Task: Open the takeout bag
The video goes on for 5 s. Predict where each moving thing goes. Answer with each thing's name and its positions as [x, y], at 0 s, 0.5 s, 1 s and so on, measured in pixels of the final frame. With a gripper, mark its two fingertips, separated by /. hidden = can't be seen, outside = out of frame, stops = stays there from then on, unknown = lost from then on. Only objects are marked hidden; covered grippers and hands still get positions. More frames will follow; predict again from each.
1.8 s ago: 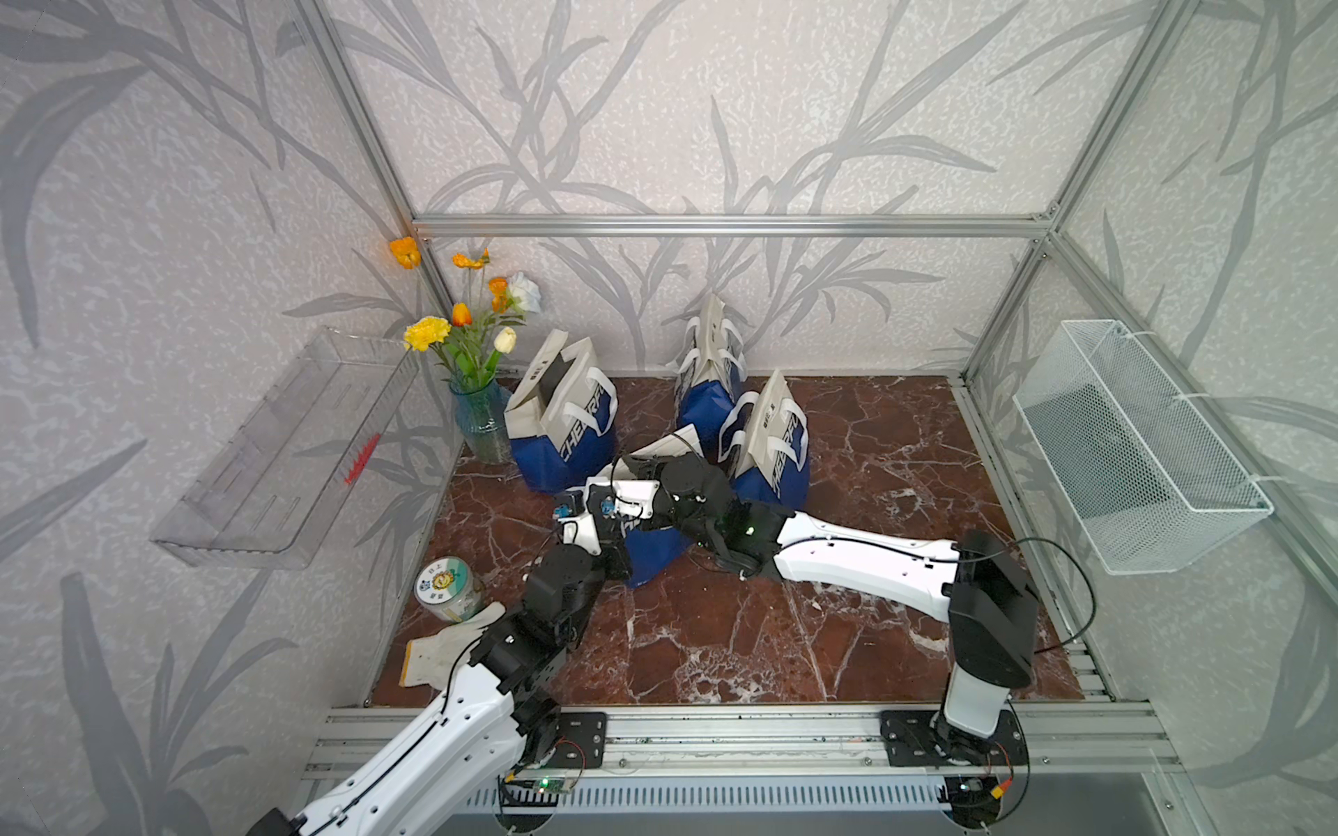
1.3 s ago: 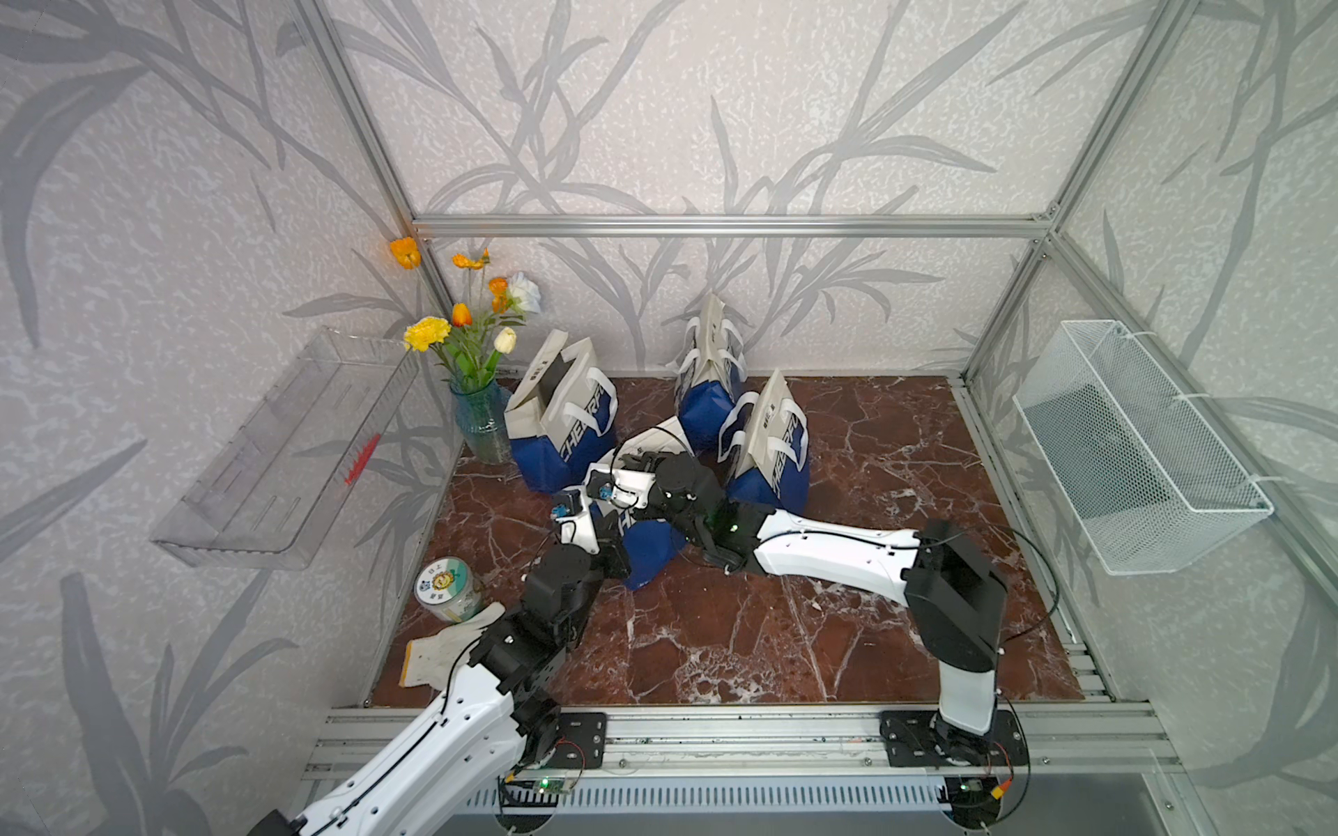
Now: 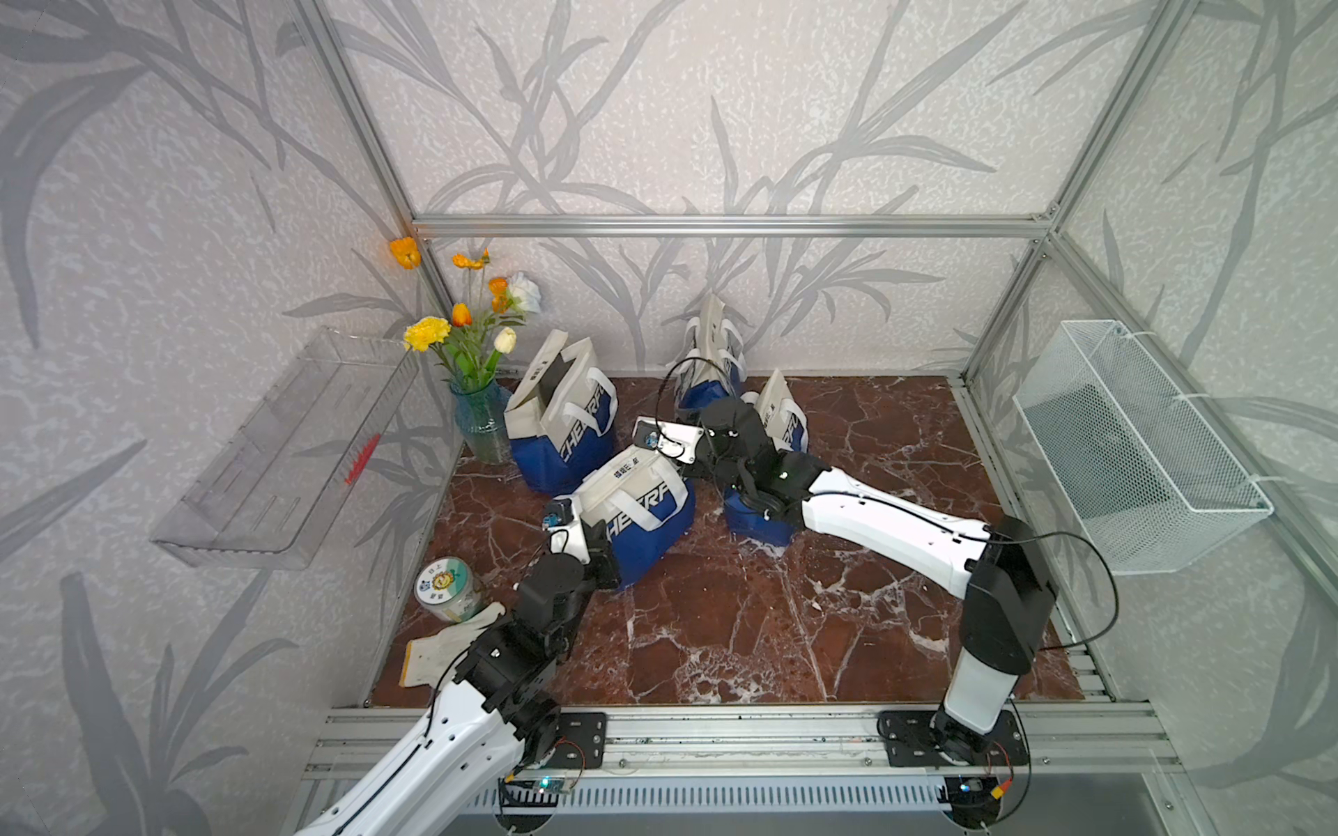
right gripper: [654, 458]/[669, 449] [660, 463]/[678, 448] [649, 472]/[673, 452] [650, 474]/[677, 450] [671, 463]/[696, 436] [680, 461]/[705, 435] [653, 467]/[674, 444] [625, 472]/[644, 454] [600, 458]/[617, 439] [606, 454]/[623, 437] [615, 450]/[632, 433]

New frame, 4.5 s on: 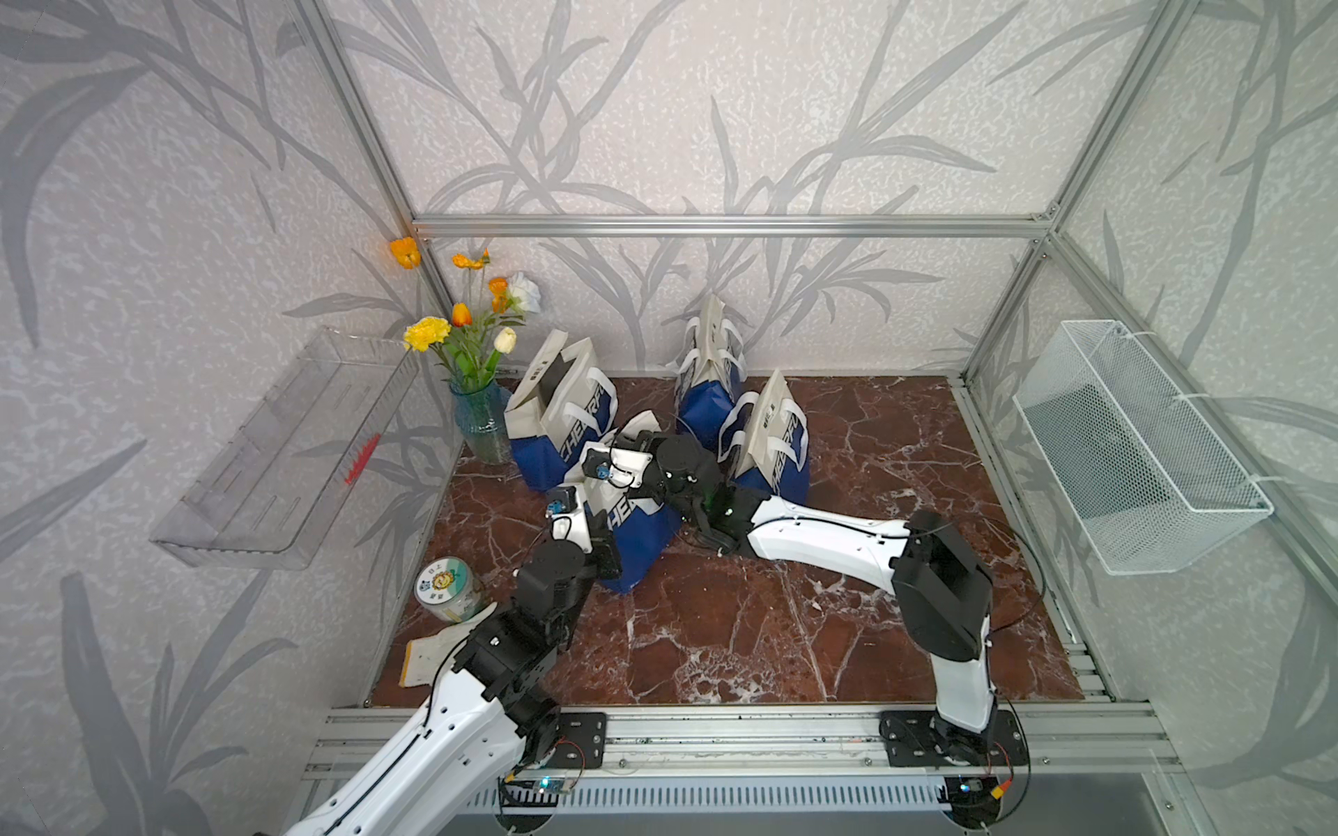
blue and white takeout bag: [625, 504] [630, 504] [628, 502] [627, 502] [627, 502] [627, 502] [623, 502] [619, 501] [619, 493] [613, 487] [614, 473]
right gripper: [606, 454]/[623, 437] [615, 450]/[632, 433] [615, 451]/[630, 436] [636, 468]/[649, 455] [638, 478]/[651, 466] [633, 480]/[646, 468] [624, 480]/[637, 467] [618, 480]/[630, 467] [620, 471]/[633, 459] [627, 457]/[639, 445] [659, 448]/[671, 433]

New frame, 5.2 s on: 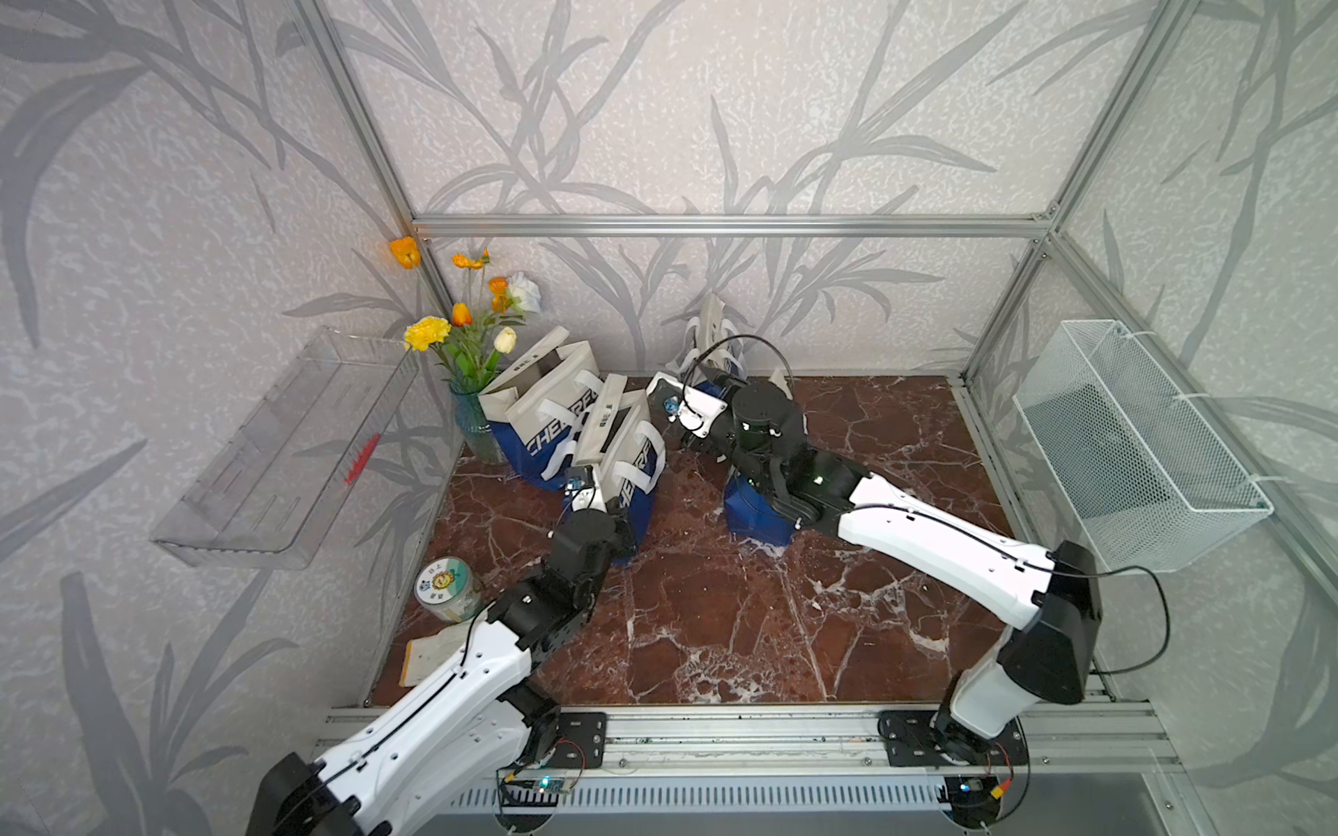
blue and white takeout bag: [619, 464] [627, 433] [631, 423] stops
blue and white takeout bag: [767, 458] [767, 458] [767, 458] [767, 458] [767, 458] [772, 455] [795, 441] stops
left gripper: [613, 500]/[623, 497] [633, 449]/[644, 447] [640, 449]/[658, 450] [672, 477]/[695, 477] [709, 508]/[730, 506] [737, 517]/[754, 520] [762, 490]/[779, 492] [745, 498]/[763, 500] [728, 498]/[747, 499] [718, 449]/[738, 448] [711, 416]/[733, 416]
right gripper: [682, 445]/[694, 428] [717, 472]/[732, 449] [791, 462]/[806, 440] [800, 472]/[814, 450] [808, 483]/[820, 461] [814, 488]/[827, 467] [820, 491]/[830, 470] [820, 491]/[830, 470] [820, 491]/[831, 469] [830, 491]/[837, 465] [843, 491]/[843, 462]

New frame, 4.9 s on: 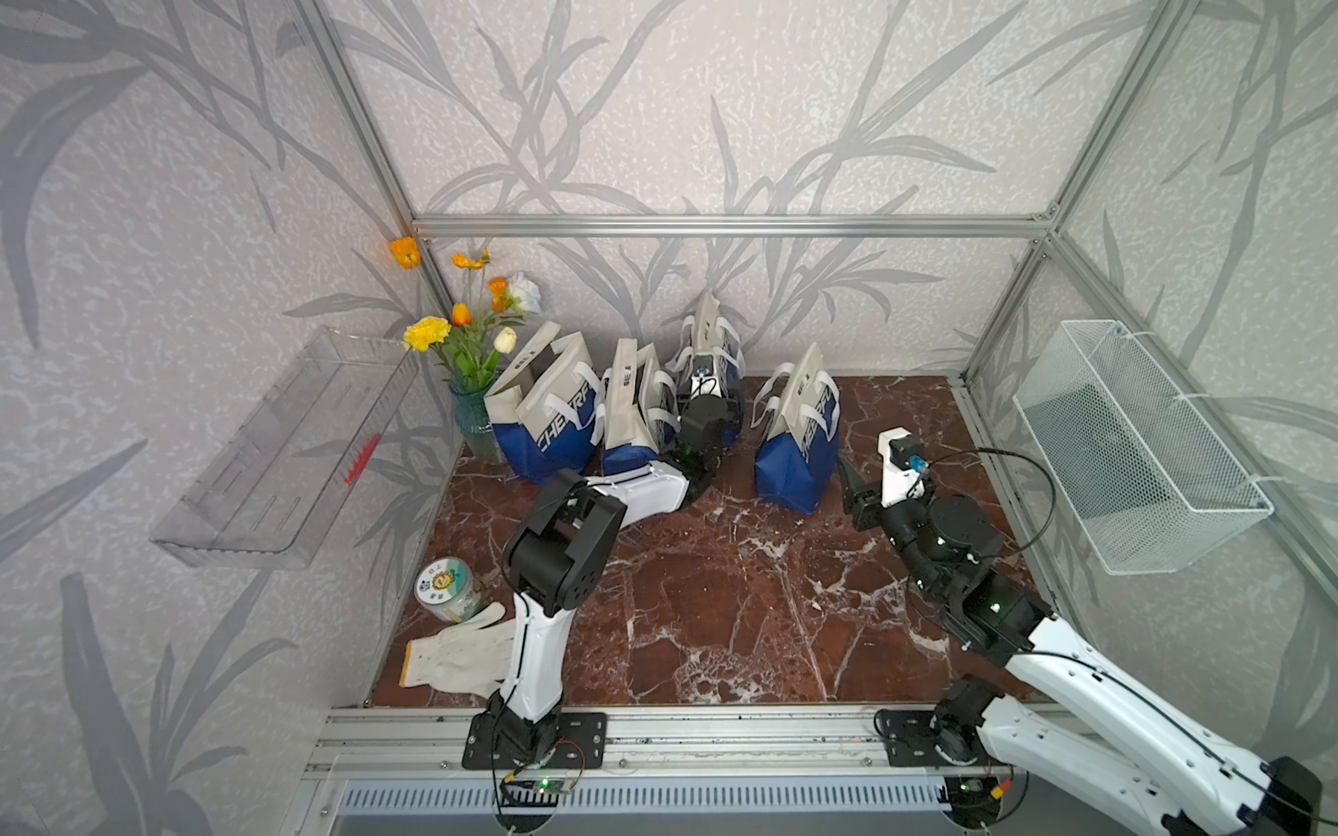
blue and white takeout bag: [711, 376] [712, 371] [720, 389] [728, 429] [713, 458] stops
left gripper: [711, 418]/[734, 418] [712, 401]/[729, 401] [722, 411]/[736, 411] [726, 447]/[738, 447] [693, 482]/[707, 481] [694, 506]/[713, 499] [682, 502]/[699, 491] [687, 489]/[704, 476] [691, 479]/[708, 463] [686, 479]/[700, 465] [680, 483]/[694, 470]
right gripper: [843, 491]/[843, 462] [847, 493]/[845, 463] [842, 499]/[837, 470] [826, 508]/[818, 480] [802, 507]/[793, 482] [785, 504]/[779, 478] [761, 493]/[771, 461] [746, 478]/[765, 445] [728, 470]/[746, 443] [702, 463]/[718, 442] [681, 453]/[695, 438]

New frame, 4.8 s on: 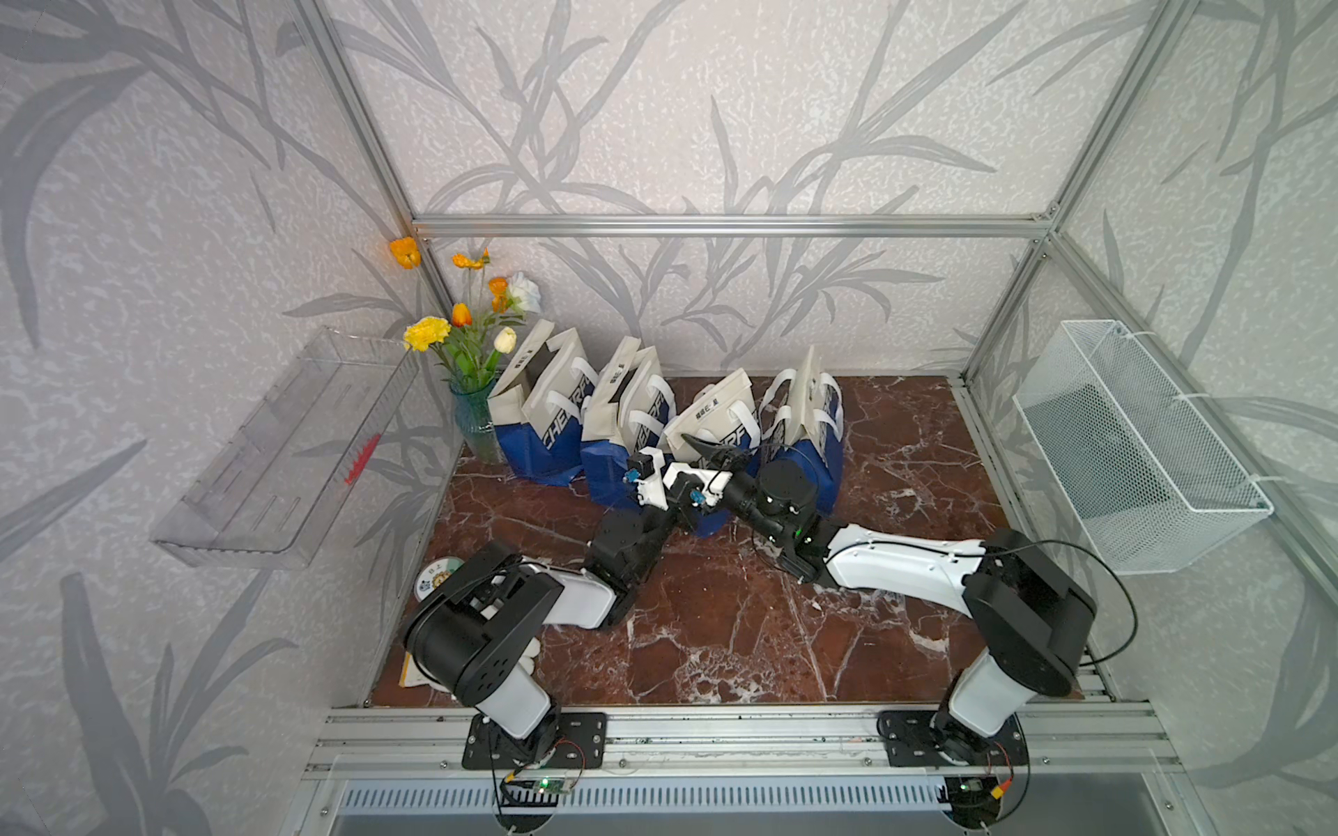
blue and white takeout bag: [709, 454] [703, 455] [696, 456] [690, 462] [690, 466] stops
left gripper: [682, 483]/[696, 470] [676, 483]/[691, 470] [669, 485]/[684, 474] [663, 491]/[675, 483] stops
right gripper: [686, 456]/[700, 439] [670, 449]/[685, 435] [659, 445]/[673, 433] [654, 443]/[669, 431] [680, 448]/[695, 432] [706, 453]/[720, 434] [714, 472]/[732, 451] [682, 472]/[703, 453] [670, 452]/[691, 435] [657, 444]/[675, 429] [649, 441]/[666, 427]

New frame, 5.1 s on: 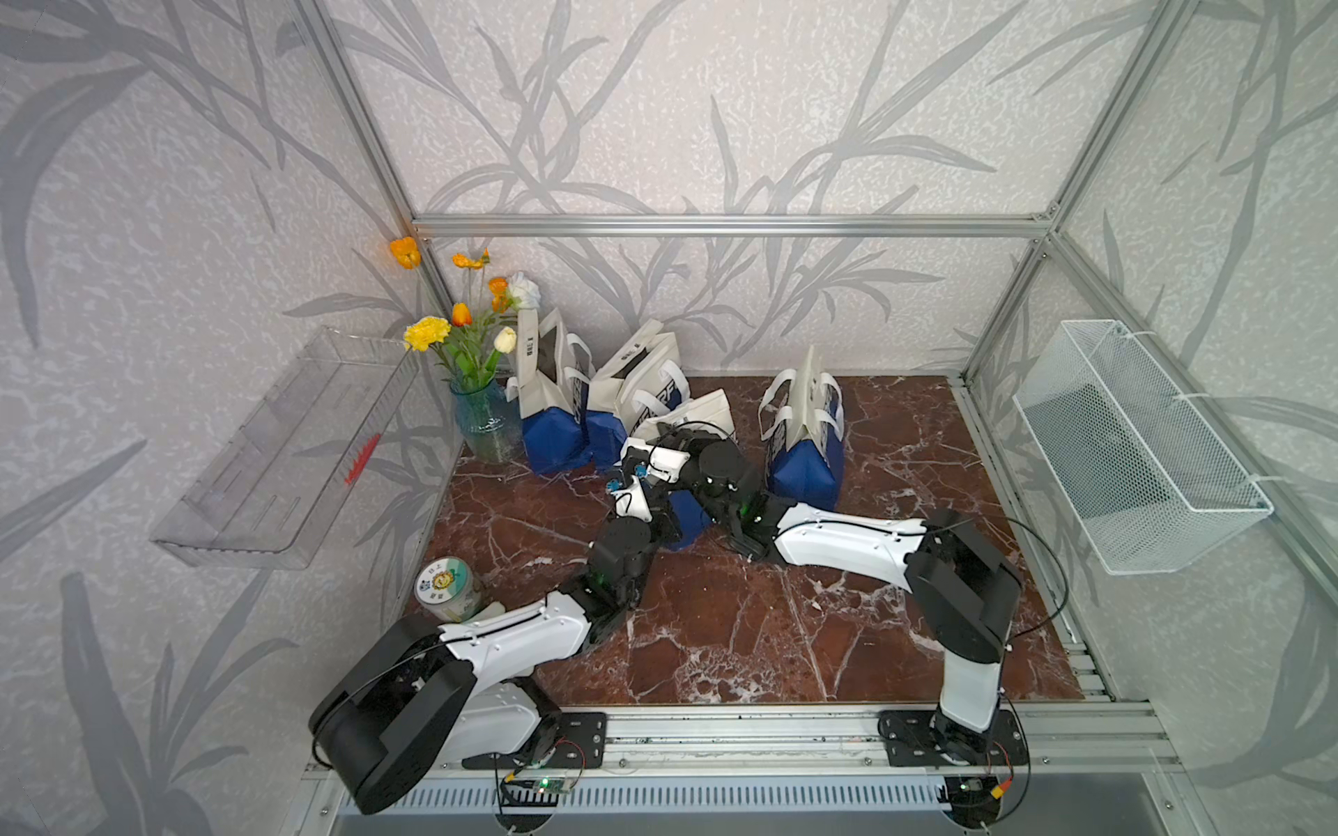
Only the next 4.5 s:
right gripper: [648, 441]/[665, 426] [650, 443]/[665, 428] [672, 451]/[686, 435] [696, 465]/[711, 444] [686, 470]/[700, 451] [671, 479]/[686, 460] [654, 462]/[669, 445] [650, 451]/[665, 435] [663, 435]/[677, 420] [698, 431]/[715, 416]

